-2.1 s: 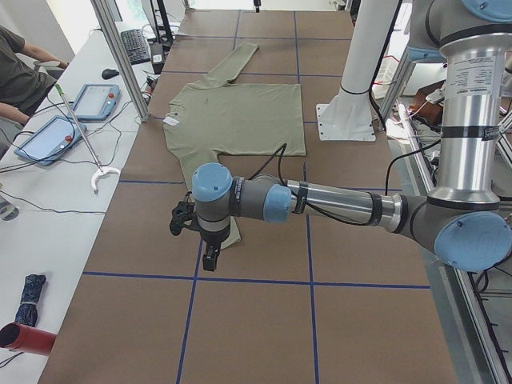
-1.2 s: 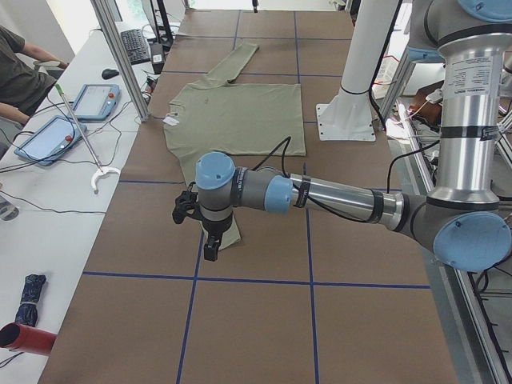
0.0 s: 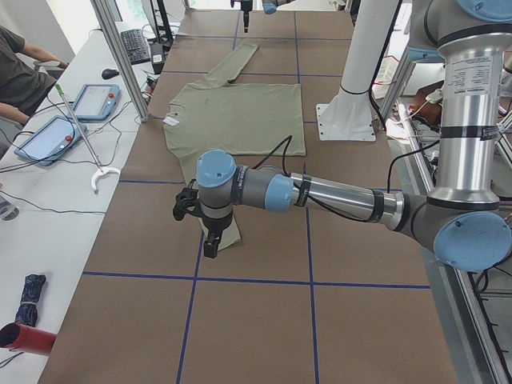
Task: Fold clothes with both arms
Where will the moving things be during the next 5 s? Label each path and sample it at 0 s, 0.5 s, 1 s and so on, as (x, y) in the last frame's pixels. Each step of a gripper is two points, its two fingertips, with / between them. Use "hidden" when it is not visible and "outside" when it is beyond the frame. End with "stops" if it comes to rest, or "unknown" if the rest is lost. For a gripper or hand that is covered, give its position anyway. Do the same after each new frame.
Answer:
robot's left gripper: (213, 254)/(223, 228) (213, 253)/(222, 227) (212, 253)/(222, 227) (212, 253)/(222, 227) (212, 252)/(221, 226) (210, 249)/(220, 224) (208, 240)/(219, 215) (207, 233)/(219, 208) (207, 232)/(219, 208) (209, 228)/(221, 204) (214, 226)/(223, 202)
robot's right gripper: (247, 34)/(247, 28) (244, 42)/(246, 36) (247, 45)/(248, 39) (247, 45)/(248, 42) (243, 44)/(244, 44) (239, 41)/(239, 41) (231, 47)/(231, 47) (214, 74)/(214, 74) (208, 108)/(208, 108) (208, 126)/(209, 125) (205, 124)/(212, 118)

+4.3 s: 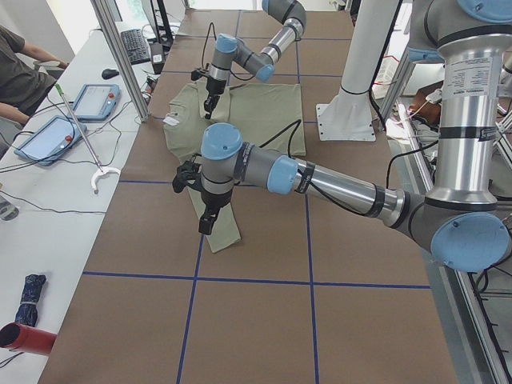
robot's left gripper: (208, 232)/(219, 207) (212, 225)/(223, 200) (212, 238)/(219, 215) (208, 256)/(213, 234) (214, 252)/(217, 234) (215, 252)/(218, 236) (215, 253)/(217, 241) (215, 245)/(215, 243) (213, 217)/(213, 217) (218, 133)/(218, 133) (220, 86)/(220, 86)
robot's right gripper: (208, 120)/(208, 120) (207, 129)/(212, 124) (205, 103)/(213, 98) (214, 66)/(222, 63) (218, 57)/(227, 53) (219, 55)/(227, 52) (220, 54)/(228, 51) (220, 54)/(228, 51) (220, 53)/(228, 50) (220, 46)/(228, 43) (223, 42)/(229, 38)

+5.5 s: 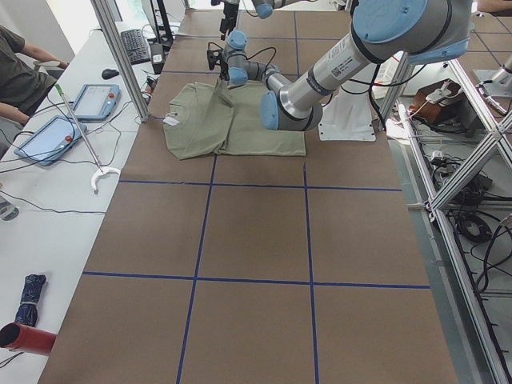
robot's left gripper: (222, 76)/(222, 76) (221, 76)/(221, 75) (224, 74)/(222, 64) (234, 92)/(233, 80) (241, 113)/(241, 101) (242, 122)/(242, 110) (242, 123)/(242, 111) (243, 123)/(243, 111) (243, 124)/(243, 111) (245, 127)/(244, 114) (274, 132)/(270, 122)
robot's right gripper: (224, 41)/(230, 38) (224, 41)/(230, 37) (225, 43)/(231, 39) (238, 59)/(244, 54) (272, 80)/(277, 74) (295, 86)/(300, 81) (296, 87)/(301, 82) (296, 88)/(300, 83) stops

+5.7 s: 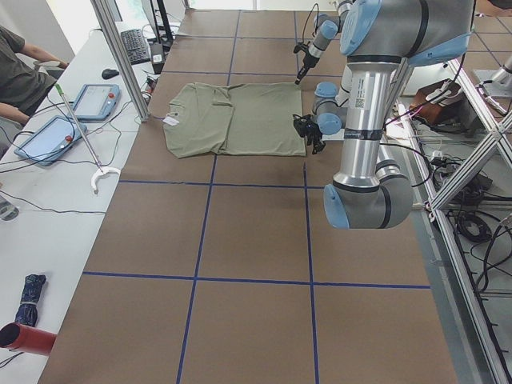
olive green long-sleeve shirt: (232, 120) (232, 120) (232, 120) (232, 120) (232, 120) (232, 120) (237, 118) (244, 116) (245, 116) (240, 118) (231, 119)
robot's left gripper: (313, 154)/(308, 145) (308, 154)/(303, 146) (306, 154)/(302, 147) (306, 155)/(303, 148) (306, 156)/(303, 150) (304, 154)/(303, 152) (305, 142)/(305, 141) (319, 127)/(319, 127) (328, 120)/(328, 119) (296, 112)/(296, 112) (243, 123)/(243, 122)
robot's right gripper: (297, 84)/(297, 84) (296, 83)/(296, 83) (294, 82)/(294, 82) (294, 82)/(294, 82) (294, 82)/(294, 82) (294, 82)/(295, 82) (295, 82)/(295, 81) (306, 77)/(306, 76) (310, 69)/(310, 69) (285, 64)/(286, 64) (246, 65)/(246, 64)

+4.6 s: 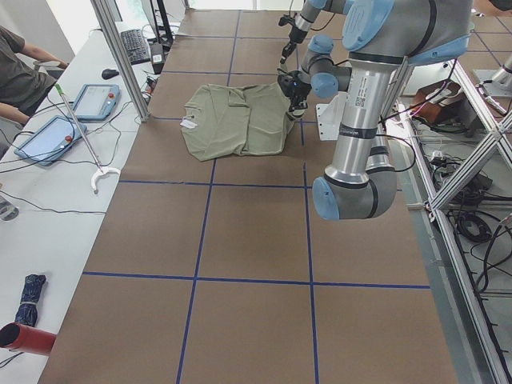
olive green long-sleeve shirt: (239, 118) (230, 119) (223, 119) (221, 120) (219, 121) (219, 121) (219, 121) (219, 121) (219, 121) (222, 119) (229, 116)
robot's left gripper: (289, 112)/(288, 111) (236, 126)/(236, 125) (203, 146)/(203, 145) (192, 152)/(192, 152) (191, 153)/(191, 152) (191, 154)/(190, 149) (192, 149)/(191, 142) (194, 149)/(193, 142) (194, 149)/(193, 142) (194, 149)/(193, 142) (200, 140)/(199, 133)
robot's right gripper: (280, 64)/(280, 64) (241, 64)/(241, 64) (215, 76)/(216, 76) (209, 81)/(209, 81) (207, 80)/(207, 80) (206, 81)/(209, 78) (229, 79)/(234, 75) (247, 84)/(253, 80) (251, 87)/(256, 84) (254, 86)/(254, 86) (266, 82)/(266, 82)

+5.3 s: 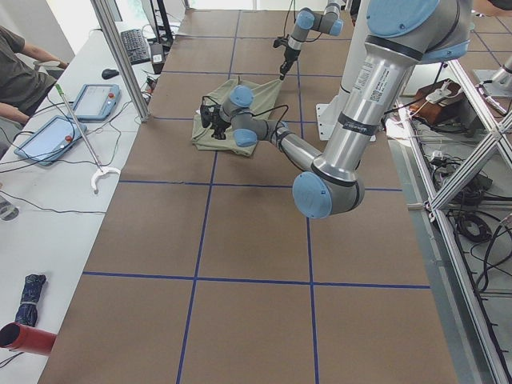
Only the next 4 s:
olive green long-sleeve shirt: (233, 114) (253, 107) (266, 105) (273, 104) stops
robot's left gripper: (214, 137)/(213, 129) (236, 136)/(235, 126) (262, 137)/(255, 119) (274, 138)/(266, 123) (266, 145)/(259, 133) (266, 144)/(261, 134) (276, 142)/(271, 134) (272, 141)/(269, 136) (257, 139)/(257, 139)
robot's right gripper: (282, 80)/(282, 80) (305, 78)/(305, 78) (326, 78)/(326, 78) (328, 77)/(330, 73) (313, 72)/(318, 65) (310, 72)/(315, 65) (304, 73)/(310, 67) (299, 75)/(305, 69) (297, 75)/(304, 69)

